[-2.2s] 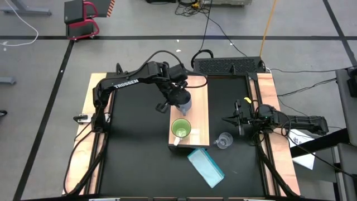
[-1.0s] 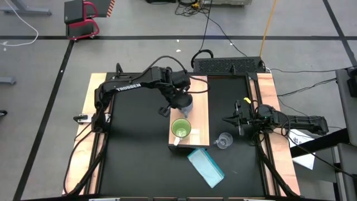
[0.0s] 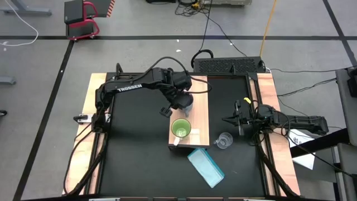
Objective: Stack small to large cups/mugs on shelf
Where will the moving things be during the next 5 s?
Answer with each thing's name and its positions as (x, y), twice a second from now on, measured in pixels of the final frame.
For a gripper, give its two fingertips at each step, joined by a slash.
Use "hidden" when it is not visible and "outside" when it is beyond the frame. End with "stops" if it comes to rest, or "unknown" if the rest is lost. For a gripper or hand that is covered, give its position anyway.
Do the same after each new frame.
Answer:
left gripper: (177, 111)/(185, 107) (178, 109)/(186, 104) (172, 106)/(179, 102) (162, 103)/(168, 100) (155, 105)/(159, 103) (151, 110)/(151, 108) (148, 115)/(148, 113) (145, 120)/(145, 118) (142, 124)/(142, 123) stops

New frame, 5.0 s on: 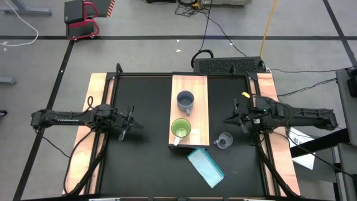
clear plastic cup: (224, 141) (224, 141) (224, 141) (224, 141) (224, 141) (224, 141) (224, 141) (225, 140) (226, 141) (225, 139) (220, 131)
right gripper: (224, 122)/(224, 121) (224, 130)/(224, 129) (229, 135)/(226, 132) (232, 137)/(226, 133) (232, 139)/(227, 135) (231, 140)/(227, 136) (230, 140)/(227, 137) (230, 140)/(227, 138) (230, 140)/(228, 139) (228, 135)/(226, 133) (224, 125)/(223, 122)

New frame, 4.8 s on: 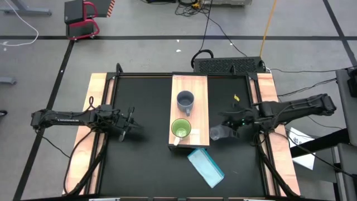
clear plastic cup: (220, 132) (220, 128) (220, 123) (221, 118) (223, 107) (223, 89) (220, 79) (215, 80) (210, 81) (206, 83) (203, 85)
right gripper: (224, 126)/(223, 124) (224, 122)/(223, 120) (225, 117)/(225, 116) (227, 112)/(227, 111) (229, 103)/(229, 101) (231, 85)/(231, 83) (227, 73)/(227, 72) (220, 74)/(220, 72) (213, 75)/(212, 73) (207, 77)/(205, 75) (204, 78)/(202, 77)

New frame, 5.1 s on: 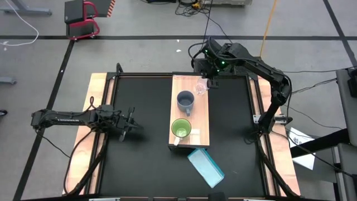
right gripper: (204, 79)/(202, 78) (205, 80)/(203, 79) (204, 80)/(202, 79) (202, 79)/(201, 78) (203, 81)/(198, 79) (209, 78)/(203, 75) (221, 77)/(217, 74) (229, 86)/(228, 83) (228, 99)/(228, 98) (228, 107)/(228, 106) (229, 108)/(229, 106)

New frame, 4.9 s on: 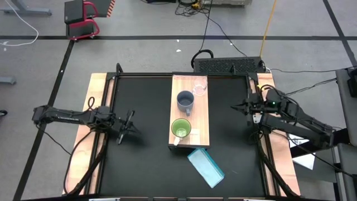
left gripper: (140, 133)/(141, 132) (140, 134)/(141, 133) (140, 134)/(141, 133) (140, 134)/(141, 133) (140, 135)/(141, 133) (140, 132)/(141, 131) (142, 129)/(142, 128) (144, 123)/(144, 122) stops
right gripper: (230, 107)/(230, 106) (226, 109)/(226, 108) (224, 111)/(224, 110) (222, 112)/(222, 111) (221, 112)/(221, 111) (222, 114)/(222, 112) (223, 109)/(223, 108) (224, 109)/(224, 107) (223, 115)/(223, 114) stops

